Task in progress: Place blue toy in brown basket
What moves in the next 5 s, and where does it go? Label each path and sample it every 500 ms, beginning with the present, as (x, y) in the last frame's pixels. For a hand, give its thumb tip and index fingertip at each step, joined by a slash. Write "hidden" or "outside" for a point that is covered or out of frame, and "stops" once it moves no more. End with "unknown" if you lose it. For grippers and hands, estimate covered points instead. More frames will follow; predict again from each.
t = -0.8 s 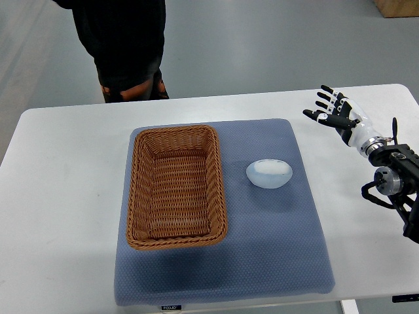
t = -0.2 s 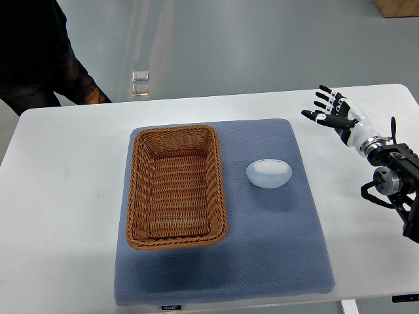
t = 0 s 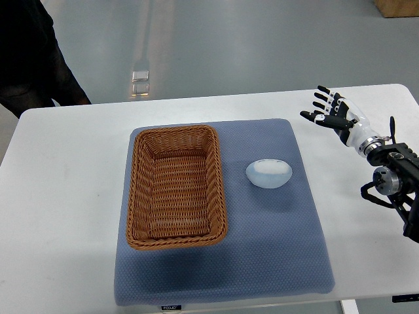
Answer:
light blue plush toy: (269, 173) (269, 173) (269, 173) (269, 173) (269, 173) (270, 173) (263, 150) (238, 137) (199, 162) (180, 179) (183, 180)
five-fingered robot hand: (301, 113)/(318, 87) (293, 115)/(304, 82) (283, 118)/(285, 76) (278, 155)/(248, 114) (278, 179)/(242, 147) (278, 190)/(245, 170) (264, 161)/(244, 142) (238, 140)/(217, 115) (206, 150)/(167, 124) (204, 138)/(169, 103) (245, 111)/(241, 69)

